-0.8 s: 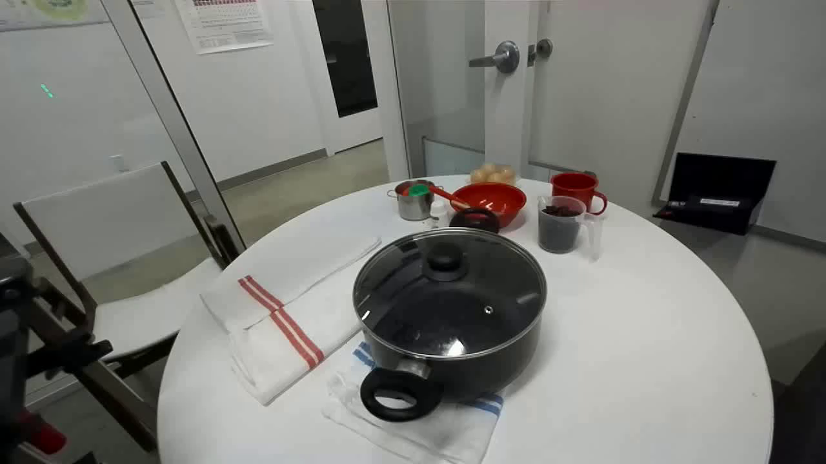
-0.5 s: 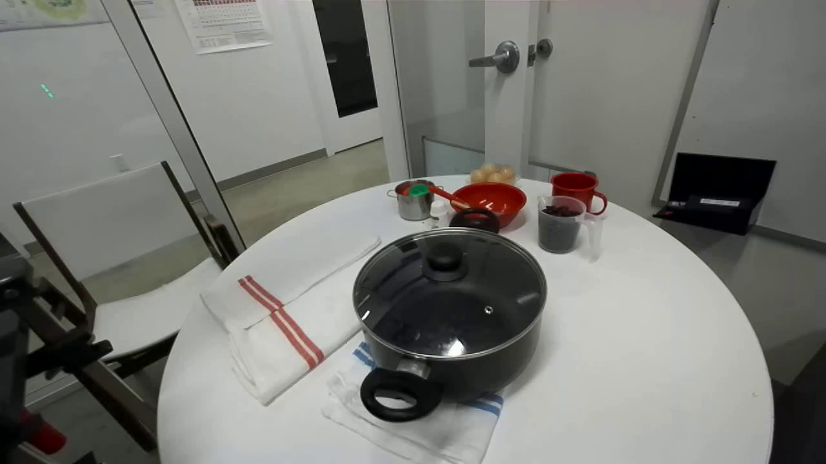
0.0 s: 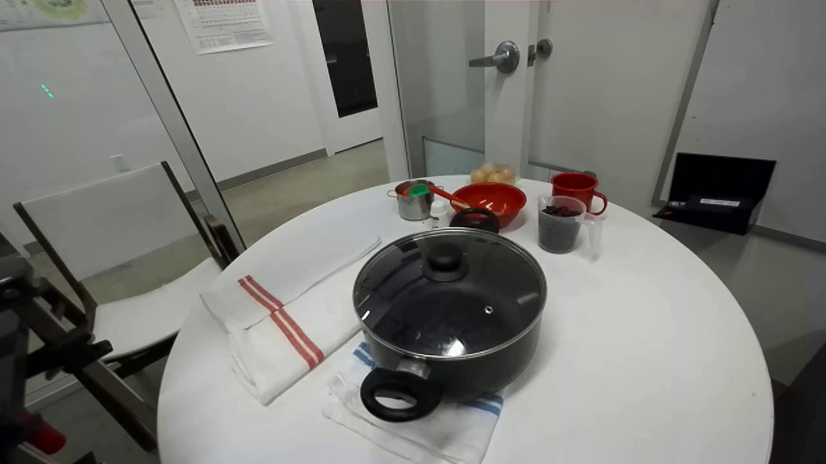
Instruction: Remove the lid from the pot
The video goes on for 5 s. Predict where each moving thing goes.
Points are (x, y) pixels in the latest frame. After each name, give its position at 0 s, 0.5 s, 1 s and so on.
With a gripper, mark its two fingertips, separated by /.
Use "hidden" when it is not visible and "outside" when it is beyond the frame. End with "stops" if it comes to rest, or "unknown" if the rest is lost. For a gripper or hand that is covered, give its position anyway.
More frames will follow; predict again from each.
gripper: outside outside (303, 13)/(296, 26) (379, 101)/(370, 97) (415, 165)/(398, 144) (446, 197)/(422, 170) (444, 215)/(417, 190) (441, 238)/(414, 211) (440, 260)/(411, 230) (445, 265)/(415, 233) (450, 280)/(420, 245)

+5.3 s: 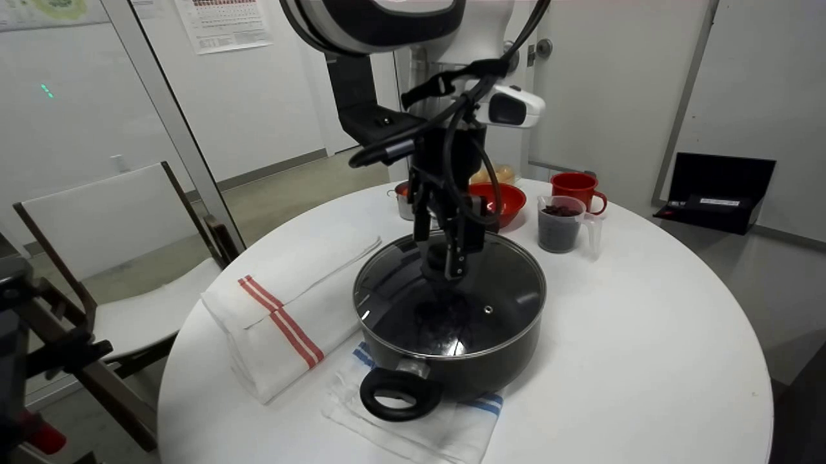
glass lid with black knob: (449, 293) (450, 291) (452, 279) (439, 255) (397, 207) (350, 177) (321, 188) (319, 215) (328, 238) (338, 257) (344, 265)
gripper: (452, 278)/(422, 245) (449, 272)/(432, 253) (450, 270)/(433, 252) (451, 228)/(433, 213) (409, 177)/(391, 167) (348, 149)/(330, 144) (321, 159)/(302, 156) (323, 199)/(305, 194) (334, 219)/(317, 214) (343, 245)/(327, 239) (349, 250)/(333, 243)

